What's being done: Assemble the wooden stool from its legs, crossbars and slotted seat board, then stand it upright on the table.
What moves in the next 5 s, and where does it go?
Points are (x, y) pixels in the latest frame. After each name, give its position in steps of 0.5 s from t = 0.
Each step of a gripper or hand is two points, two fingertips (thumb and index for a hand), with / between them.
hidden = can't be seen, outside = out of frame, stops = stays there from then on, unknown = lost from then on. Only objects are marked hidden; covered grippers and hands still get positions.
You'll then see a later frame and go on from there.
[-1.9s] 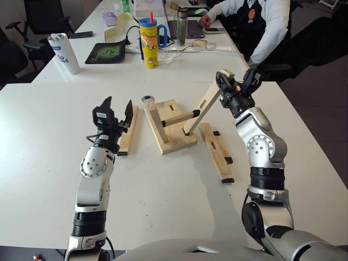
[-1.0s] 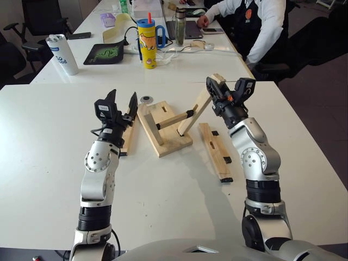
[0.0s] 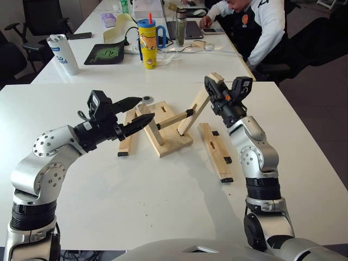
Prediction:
slotted wooden seat board: (166, 129) (166, 129) (162, 128) (163, 127) (165, 127) (160, 128) (153, 130) (154, 128) (157, 125) (159, 121) (159, 121)
wooden stool leg: (150, 124) (151, 124) (145, 127) (147, 127) (154, 119) (148, 121) (139, 124) (140, 121) (138, 116) (135, 112) (135, 111)
wooden stool leg: (200, 104) (200, 104) (192, 101) (186, 102) (195, 104) (190, 105) (182, 106) stops
black-tipped wooden crossbar: (175, 120) (175, 120) (169, 119) (169, 117) (175, 116) (170, 117) (162, 119) (163, 117) (162, 115) (160, 114) (160, 113)
left gripper: (142, 99)/(155, 114) (147, 104)/(158, 116) (137, 108)/(150, 118) (138, 109)/(151, 117) (147, 97)/(160, 106) (142, 104)/(156, 113) (135, 123)/(152, 130) (133, 117)/(150, 123) (127, 108)/(144, 114) (120, 99)/(139, 105) (102, 0)/(129, 0)
right gripper: (206, 76)/(219, 80) (206, 77)/(219, 81) (196, 74)/(209, 76) (183, 79)/(198, 78) (194, 83)/(208, 82) (188, 90)/(201, 89) (176, 105)/(188, 103) (180, 85)/(192, 85) (176, 68)/(184, 68) (171, 51)/(175, 51) (214, 34)/(218, 34)

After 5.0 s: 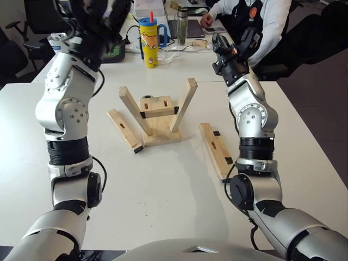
wooden stool leg: (135, 111) (138, 110) (134, 110) (130, 110) (128, 109) (123, 111) (124, 110) (128, 108) (132, 110) (129, 106) (129, 106)
wooden stool leg: (184, 105) (181, 98) (179, 99) (177, 101) (175, 103) (168, 99) (170, 101) (176, 105) (178, 107) (177, 103) (177, 103)
black-tipped wooden crossbar: (160, 113) (160, 109) (157, 109) (153, 110) (151, 110) (147, 110) (148, 110) (152, 111) (155, 113) (154, 109) (154, 109)
left gripper: (102, 0)/(129, 0) (122, 28)/(139, 27) (123, 67)/(134, 66) (124, 105)/(129, 105) (94, 119)/(97, 120) (108, 125)/(111, 125) (115, 121)/(118, 121) (95, 89)/(98, 89) (118, 68)/(122, 68) (99, 44)/(103, 44) (80, 83)/(84, 82)
right gripper: (214, 34)/(218, 34) (217, 67)/(221, 67) (201, 79)/(205, 78) (185, 91)/(189, 89) (210, 99)/(213, 97) (190, 99)/(194, 97) (198, 94)/(202, 93) (212, 66)/(215, 65) (178, 66)/(181, 65) (198, 24)/(202, 23) (188, 77)/(191, 74)
hand on the left: (211, 23)/(208, 26) (210, 23)/(207, 26) (211, 23)/(209, 27) (212, 24)/(210, 27) (214, 25)/(213, 28) (214, 25)/(212, 28) (213, 24)/(210, 27) (213, 26)/(211, 30) (214, 32)/(211, 36) (214, 24)/(211, 28) (214, 24)/(211, 28)
hand on the right: outside outside outside (257, 62)/(252, 66) (260, 63)/(255, 67) (261, 63)/(256, 67) (260, 63)/(255, 66) (261, 64)/(256, 68) (261, 69)/(256, 73) (261, 63)/(256, 66) (260, 63)/(256, 66)

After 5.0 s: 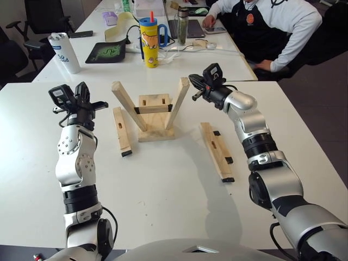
slotted wooden seat board: (156, 117) (155, 137) (156, 136) (157, 136) (160, 138) (168, 144) (168, 144) (166, 142) stops
wooden stool leg: (129, 106) (116, 102) (119, 100) (122, 99) (136, 97) (166, 93) (177, 93) (183, 93) (187, 94) stops
wooden stool leg: (177, 103) (129, 132) (127, 130) (125, 129) (126, 122) (132, 108) (137, 101) (142, 96) (145, 94) stops
black-tipped wooden crossbar: (154, 109) (122, 116) (123, 115) (124, 113) (132, 110) (150, 104) (157, 101) (162, 99) (165, 98) stops
wooden stool leg: (122, 132) (111, 133) stops
left gripper: (80, 83)/(84, 82) (88, 102)/(91, 102) (105, 122)/(108, 122) (123, 141)/(126, 142) (135, 150)/(138, 151) (139, 142)/(142, 144) (129, 142)/(132, 143) (115, 144)/(118, 144) (104, 142)/(107, 142) (105, 141)/(107, 141) (109, 139)/(111, 139)
right gripper: (188, 77)/(191, 74) (153, 135)/(155, 133) (164, 134)/(165, 131) (174, 132)/(174, 129) (183, 133)/(183, 130) (191, 140)/(191, 136) (205, 144)/(207, 141) (219, 149)/(225, 145) (225, 153)/(235, 148) (221, 158)/(233, 152) (218, 153)/(229, 148)

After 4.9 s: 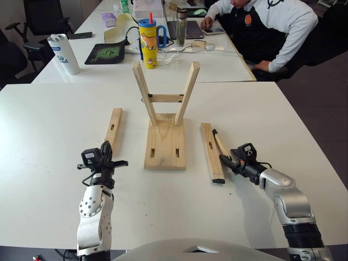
black-tipped wooden crossbar: (222, 145) (212, 133) (203, 121) (193, 114) (185, 127) (183, 136) (179, 135) (122, 107) (89, 113) (96, 114) (99, 115)
left gripper: (105, 141)/(108, 141) (122, 130)/(125, 130) (138, 118)/(141, 119) (152, 110)/(156, 111) (160, 112)/(164, 114) (160, 113)/(169, 114) (156, 113)/(164, 115) (95, 91)/(103, 92) (75, 99)/(79, 100) (82, 99)/(87, 101) (86, 101)/(91, 103)
right gripper: (220, 155)/(231, 150) (213, 145)/(222, 141) (207, 135)/(213, 132) (200, 130)/(204, 128) (194, 143)/(198, 140) (192, 150)/(197, 146) (191, 149)/(198, 142) (226, 103)/(230, 102) (221, 128)/(225, 127) stops
hand on the right: (258, 64)/(253, 67) (259, 63)/(254, 67) (259, 63)/(254, 66) (259, 63)/(254, 66) (259, 63)/(254, 66) (259, 63)/(254, 66) (259, 63)/(254, 66) (260, 63)/(255, 66) (259, 63)/(254, 66) (257, 63)/(252, 66) (233, 27)/(231, 31)

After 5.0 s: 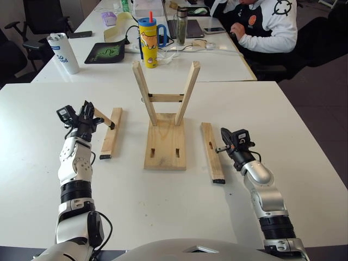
left gripper: (86, 101)/(91, 103) (86, 102)/(91, 103) (89, 102)/(94, 103) (96, 102)/(100, 103) (99, 107)/(104, 107) (97, 110)/(104, 112) (94, 109)/(103, 113) (92, 114)/(100, 116) (89, 116)/(97, 117) (91, 115)/(99, 115) (96, 118)/(104, 119)
hand on the right: (233, 27)/(231, 31) (219, 29)/(216, 29) stops

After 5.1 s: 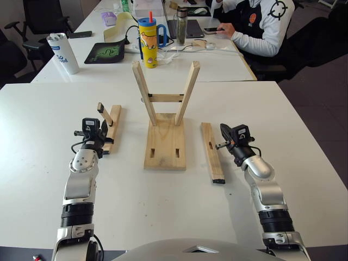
wooden stool leg: (111, 129) (112, 126) (108, 126) (106, 137) (107, 158) (104, 158) stops
black-tipped wooden crossbar: (105, 114) (107, 110) (104, 110) (100, 120) (105, 137) (99, 138) (97, 139) (97, 139) (99, 140) (97, 140) (96, 141)
left gripper: (97, 119)/(105, 120) (98, 108)/(105, 109) (98, 101)/(103, 101) (91, 108)/(96, 108) (99, 125)/(104, 123) (93, 135)/(101, 136) (83, 113)/(94, 114) (55, 39)/(63, 39) (86, 94)/(91, 94) (82, 116)/(87, 116) (64, 135)/(71, 135)
right gripper: (220, 125)/(223, 123) (219, 125)/(222, 124) (219, 125)/(222, 123) (220, 123)/(223, 123) (223, 126)/(226, 126) (224, 126)/(227, 125) (224, 126)/(227, 125) (224, 126)/(227, 125) (224, 118)/(227, 117) (223, 117)/(226, 116) (222, 122)/(226, 121)
hand on the left: outside (222, 2)/(220, 3) (225, 1)/(223, 2) (222, 2)/(220, 1) (227, 3)/(229, 1) (227, 4)/(230, 1) (226, 3)/(229, 1) (223, 2)/(226, 1) (233, 27)/(232, 31) (222, 18)/(220, 23) (210, 21)/(206, 24)
hand on the right: (220, 29)/(216, 32) (224, 26)/(223, 22) (234, 3)/(233, 0) (261, 47)/(259, 51) (231, 4)/(230, 1) (231, 5)/(230, 1) (230, 6)/(228, 2) (241, 19)/(237, 21) (260, 69)/(260, 72) (258, 80)/(260, 83) outside

